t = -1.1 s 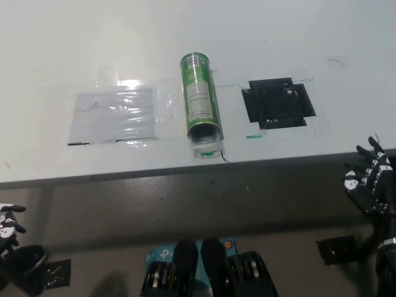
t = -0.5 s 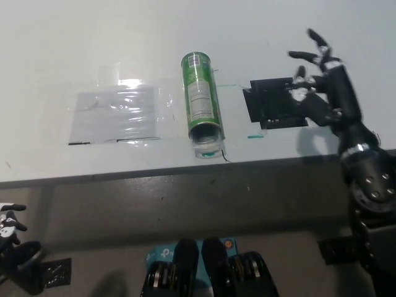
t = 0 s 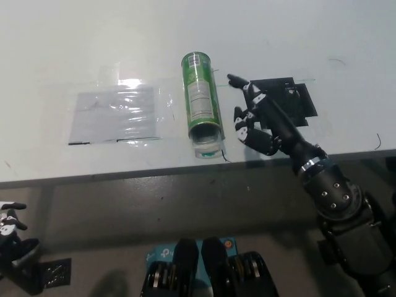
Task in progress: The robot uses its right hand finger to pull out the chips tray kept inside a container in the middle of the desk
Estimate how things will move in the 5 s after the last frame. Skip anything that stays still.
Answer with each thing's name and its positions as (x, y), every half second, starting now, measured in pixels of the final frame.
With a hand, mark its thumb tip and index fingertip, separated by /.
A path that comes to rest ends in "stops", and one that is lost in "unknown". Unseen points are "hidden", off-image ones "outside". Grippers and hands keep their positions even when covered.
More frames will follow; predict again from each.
clear plastic chips tray: (202, 113) (202, 113) (202, 113) (202, 113) (203, 113) (202, 115) (200, 117) (197, 120) (194, 123) (197, 127) (201, 136)
left robot hand: (12, 211)/(26, 207) (10, 208)/(25, 204) (8, 204)/(22, 200) (7, 201)/(21, 197) (6, 199)/(21, 195) (5, 198)/(21, 195) (6, 197)/(23, 195) (4, 192)/(21, 189) (1, 187)/(17, 183) (1, 184)/(17, 179) (0, 184)/(16, 179)
right robot hand: (238, 108)/(228, 76) (223, 120)/(206, 91) (217, 132)/(198, 107) (220, 148)/(204, 126) (229, 162)/(214, 140) (230, 168)/(213, 144) (221, 169)/(205, 145) (213, 175)/(198, 150) (204, 183)/(187, 155) (205, 192)/(191, 163) (207, 209)/(193, 179)

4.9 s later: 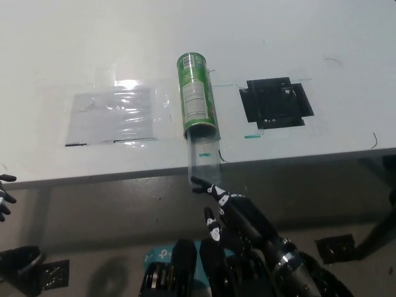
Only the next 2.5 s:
right robot hand: (207, 209)/(192, 179) (209, 212)/(196, 182) (210, 226)/(195, 199) (218, 207)/(200, 173) (296, 169)/(290, 131) (348, 170)/(347, 135)

